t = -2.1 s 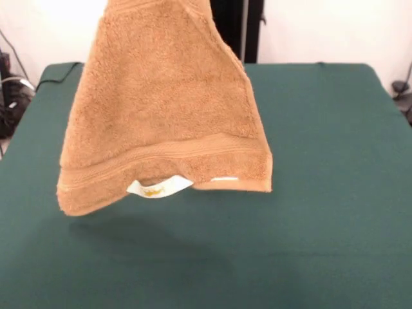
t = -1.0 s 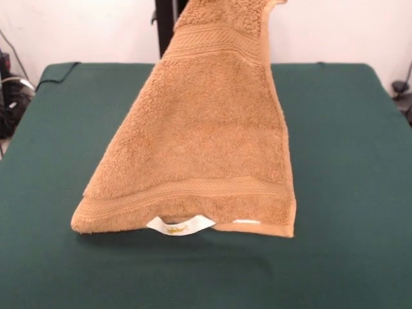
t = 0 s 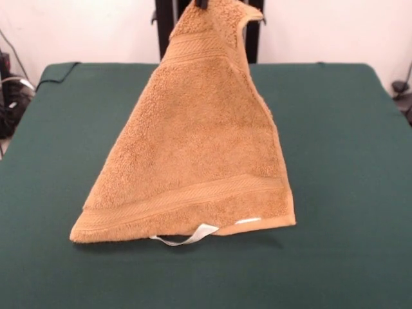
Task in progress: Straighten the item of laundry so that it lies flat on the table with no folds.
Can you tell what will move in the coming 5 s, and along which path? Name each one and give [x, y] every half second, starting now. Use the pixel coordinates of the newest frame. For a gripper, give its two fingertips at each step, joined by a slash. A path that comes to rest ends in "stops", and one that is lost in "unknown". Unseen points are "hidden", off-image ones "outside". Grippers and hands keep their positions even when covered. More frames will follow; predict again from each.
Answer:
orange towel: [191, 140] [195, 145] [206, 149] [212, 155] [214, 162] [218, 174] stops
red robot gripper with black fingers: [198, 6]/[204, 9] [206, 15]/[213, 17] [228, 20]/[234, 22] [243, 30]/[254, 28] [254, 43]/[272, 35] [247, 50]/[283, 54] [243, 51]/[282, 57] [218, 56]/[259, 62] [189, 70]/[230, 75] [197, 88]/[238, 91] [218, 118]/[257, 119]

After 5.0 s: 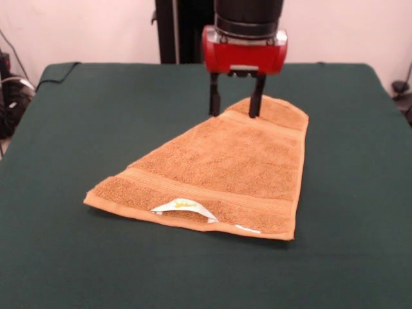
red robot gripper with black fingers: [214, 116]/[254, 117] [249, 140]/[288, 139] [287, 166]/[327, 163] [291, 197]/[330, 195] [265, 211]/[305, 208] [248, 209]/[288, 207] [249, 212]/[289, 210] [258, 215]/[297, 212] [273, 216]/[310, 213] [276, 216]/[311, 213] [276, 216]/[308, 213]

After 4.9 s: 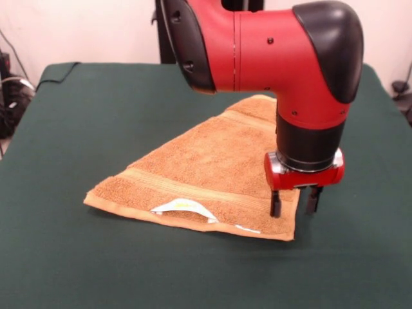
red robot gripper with black fingers: [275, 216]/[310, 213] [282, 216]/[300, 214] [285, 216]/[296, 214] [296, 214]/[307, 213] [325, 208]/[336, 208] [368, 200]/[379, 200] [350, 203]/[361, 204] [333, 203]/[344, 204] [324, 151]/[336, 153] [283, 144]/[296, 145] [243, 150]/[257, 152]

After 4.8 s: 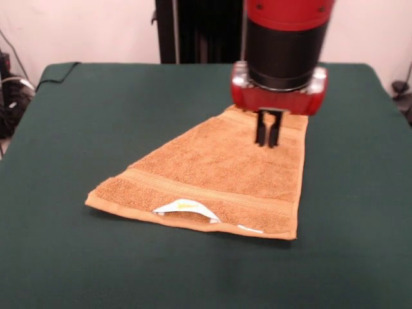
red robot gripper with black fingers: [260, 145]/[273, 147] [216, 158]/[234, 160] [214, 166]/[256, 171] [221, 172]/[263, 177] [225, 180]/[265, 185] [231, 185]/[269, 189] [236, 185]/[274, 188] [241, 191]/[277, 194] [246, 197]/[281, 200] [250, 199]/[282, 203] [255, 202]/[277, 205]

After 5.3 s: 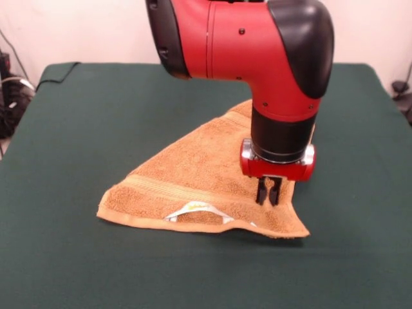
orange towel: [223, 178] [224, 179] [227, 182] [241, 191] [252, 197] [254, 198] [261, 202] [270, 207] [280, 211] [292, 215] [303, 218]
red robot gripper with black fingers: [260, 204]/[274, 205] [261, 204]/[275, 206] [267, 208]/[281, 209] [287, 220]/[301, 222] [303, 229]/[317, 231] [305, 231]/[319, 233] [313, 235]/[328, 238] [324, 240]/[340, 243] [337, 245]/[353, 248] [351, 250]/[367, 253] [364, 255]/[380, 257]

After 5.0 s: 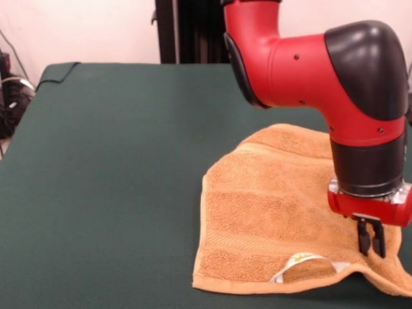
orange towel: [303, 218] [313, 222] [323, 226] [332, 229] [338, 232] [344, 233] [346, 234] [348, 235] [348, 235] [349, 236] [352, 237]
red robot gripper with black fingers: [364, 255]/[380, 257] [377, 260]/[393, 263] [390, 266]/[406, 268] [400, 272]/[411, 274] [407, 276]/[411, 278] [411, 278]/[411, 280] [411, 279]/[411, 281] [411, 279]/[411, 281] [411, 280]/[411, 282] [411, 279]/[411, 279] [411, 275]/[411, 275]

